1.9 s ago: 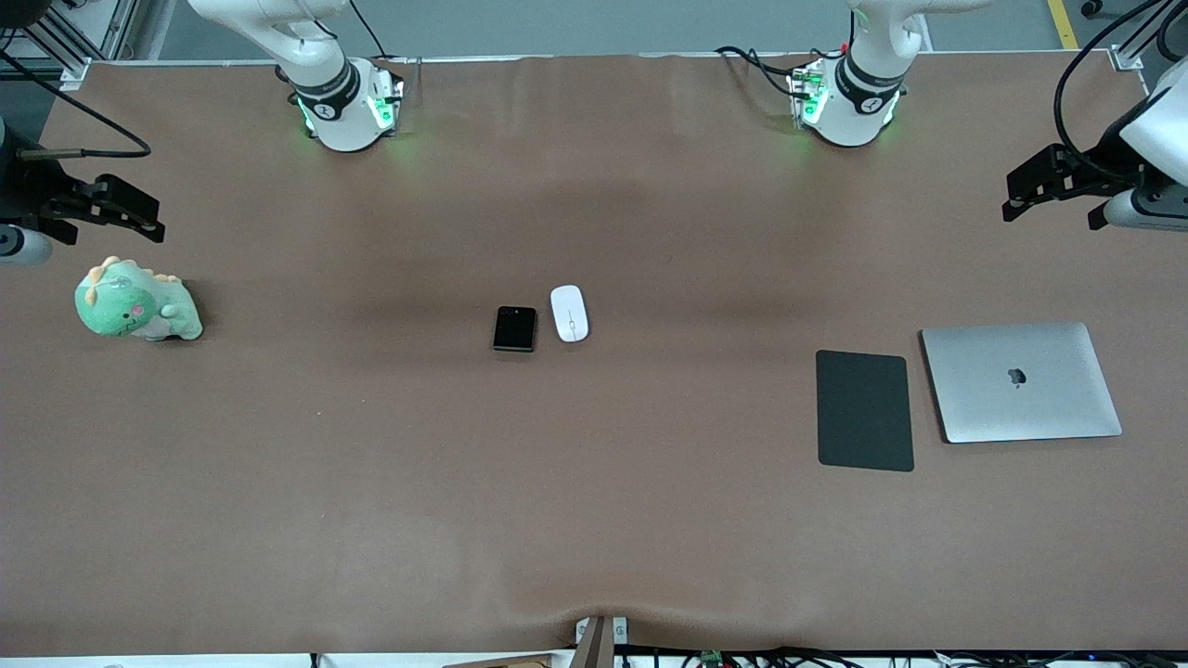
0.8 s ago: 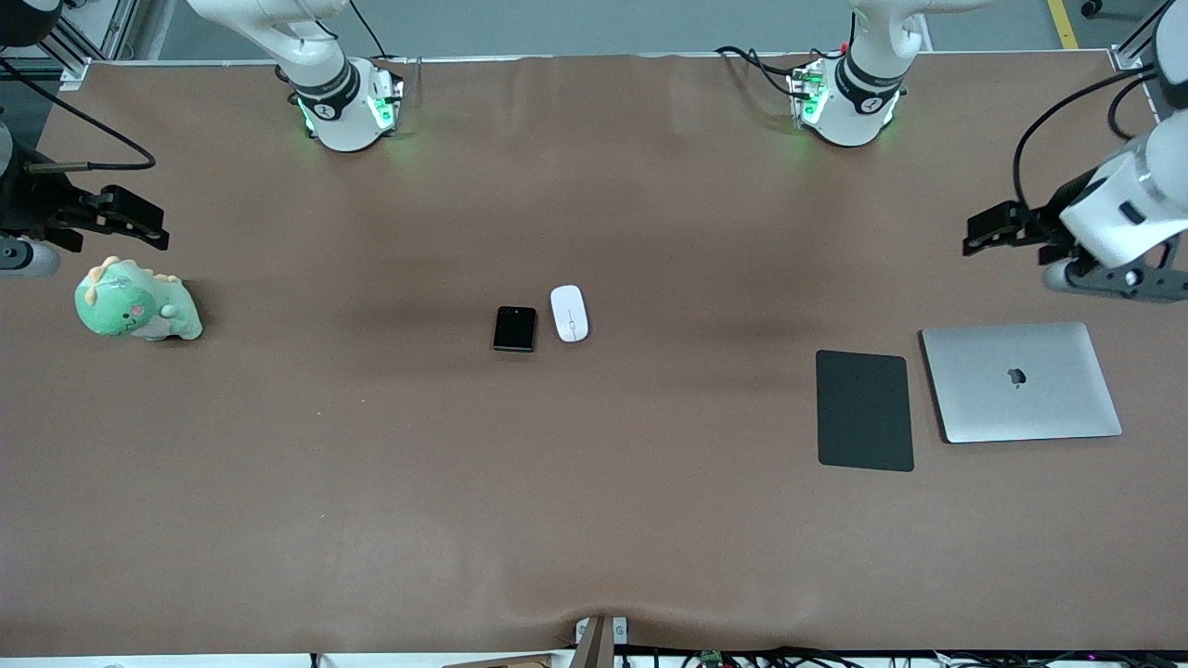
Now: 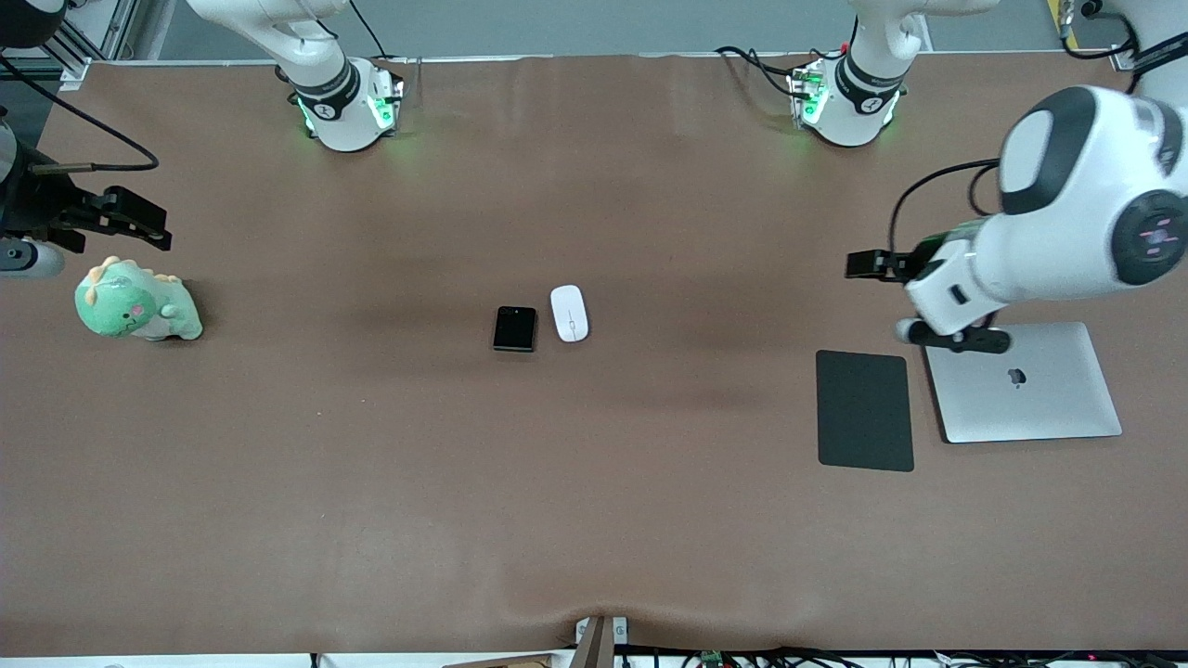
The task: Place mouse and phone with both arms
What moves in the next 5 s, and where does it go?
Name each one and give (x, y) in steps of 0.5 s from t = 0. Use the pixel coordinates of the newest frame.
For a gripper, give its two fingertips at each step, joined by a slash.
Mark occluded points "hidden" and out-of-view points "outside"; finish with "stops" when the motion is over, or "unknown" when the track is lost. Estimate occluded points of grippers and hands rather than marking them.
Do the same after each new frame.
robot's left gripper: (846, 272)/(905, 279) (739, 280)/(797, 279) (660, 289)/(715, 282) (594, 292)/(645, 282) (564, 319)/(610, 303) (552, 321)/(595, 303) (550, 321)/(592, 304) (546, 316)/(588, 300) (552, 314)/(579, 303) (574, 327)/(602, 314) (630, 331)/(664, 320)
robot's right gripper: (87, 245)/(166, 243) (83, 254)/(162, 251) (101, 276)/(178, 273) (128, 288)/(203, 283) (149, 299)/(222, 293) (167, 326)/(237, 320) (211, 330)/(276, 322) (274, 325)/(332, 322) (325, 315)/(381, 316) (378, 316)/(430, 320) (428, 313)/(477, 321)

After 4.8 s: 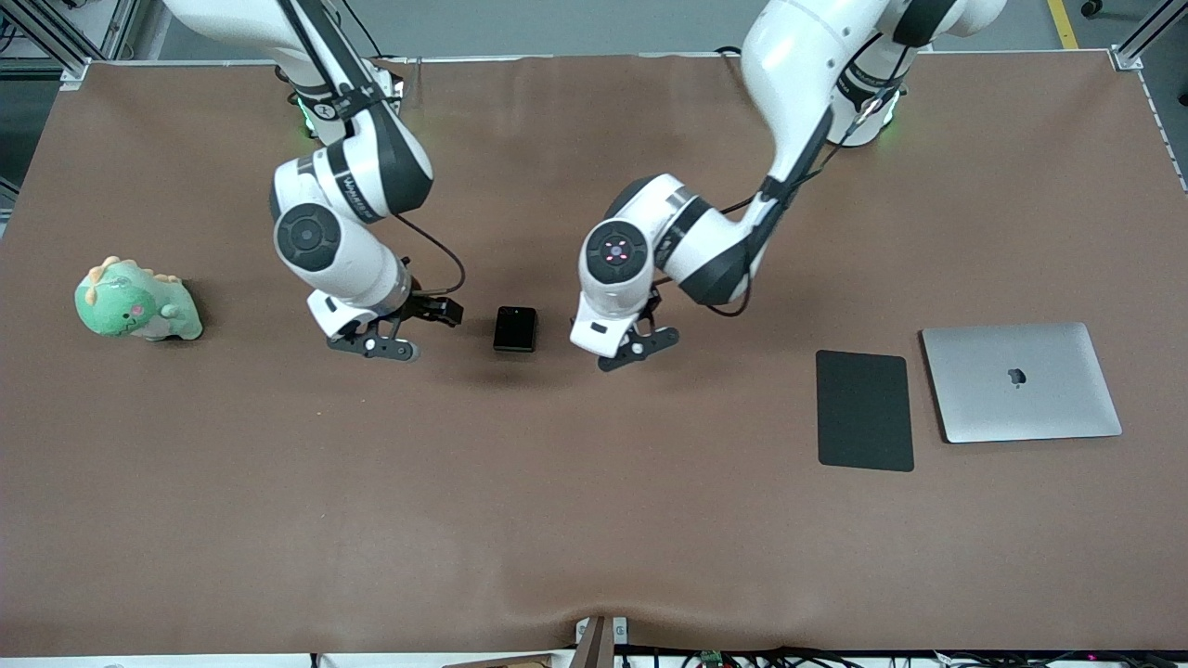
white computer mouse: hidden hidden (815, 373) (851, 380) (872, 397) (870, 408) (865, 413) (861, 418) stops
small black phone: (516, 328) (516, 328) (516, 328) (516, 328) (517, 329) (504, 330) (479, 330) (454, 330) (407, 332) (351, 334) (300, 336)
robot's left gripper: (600, 330)/(631, 317) (684, 344)/(720, 334) (766, 369)/(804, 362) (833, 383)/(872, 383) (854, 396)/(892, 398) (854, 413)/(890, 416) (852, 425)/(887, 429) (842, 420)/(875, 423) (838, 412)/(869, 415) (837, 414)/(887, 418) (884, 417)/(940, 419)
robot's right gripper: (401, 313)/(452, 320) (455, 323)/(503, 329) (475, 331)/(520, 336) (484, 334)/(530, 338) (487, 333)/(533, 337) (493, 333)/(531, 336) (490, 330)/(528, 333) (441, 334)/(480, 339) (400, 330)/(439, 334) (333, 338)/(371, 339) (282, 342)/(320, 341)

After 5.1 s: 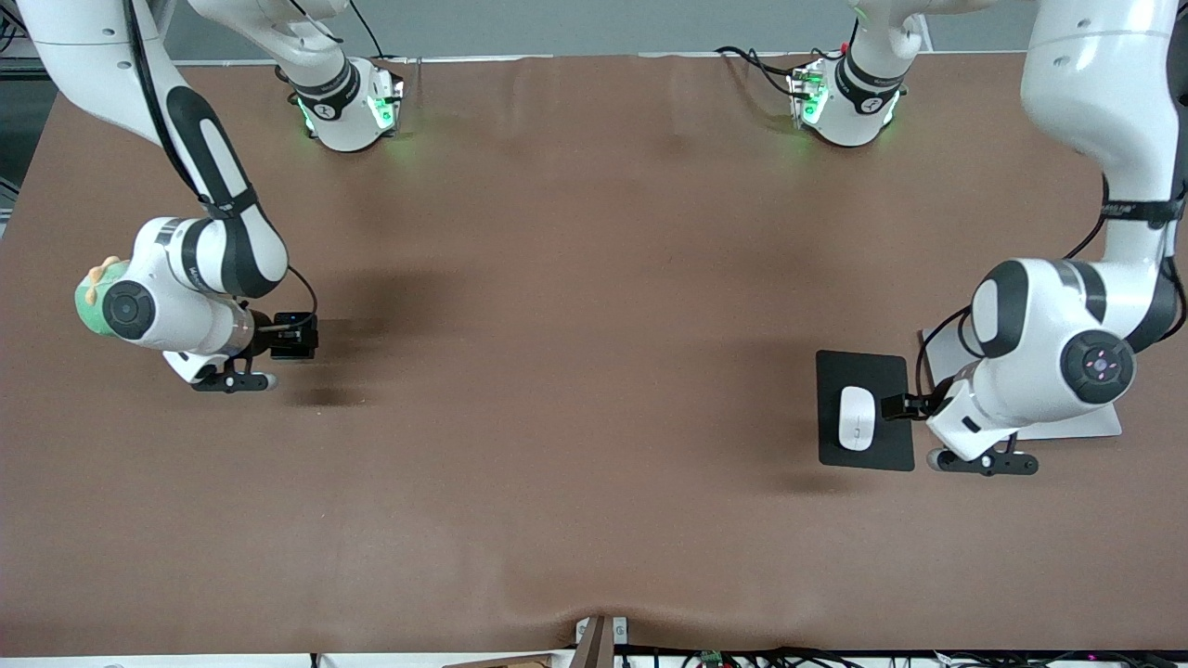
robot's left gripper: (889, 416)/(946, 418) (925, 379)/(988, 380) (955, 331)/(1025, 333) (973, 293)/(1049, 295) (991, 236)/(1070, 245) (999, 230)/(1079, 233) (989, 230)/(1069, 232) (991, 236)/(1071, 240) stops
robot's right gripper: (275, 342)/(312, 341) (253, 340)/(290, 340) (255, 337)/(291, 337) (249, 338)/(291, 338) (221, 347)/(269, 345) (188, 356)/(241, 351) (141, 387)/(203, 379) (51, 398)/(129, 388) (28, 325)/(111, 312) (52, 255)/(129, 244) (86, 223)/(158, 219)

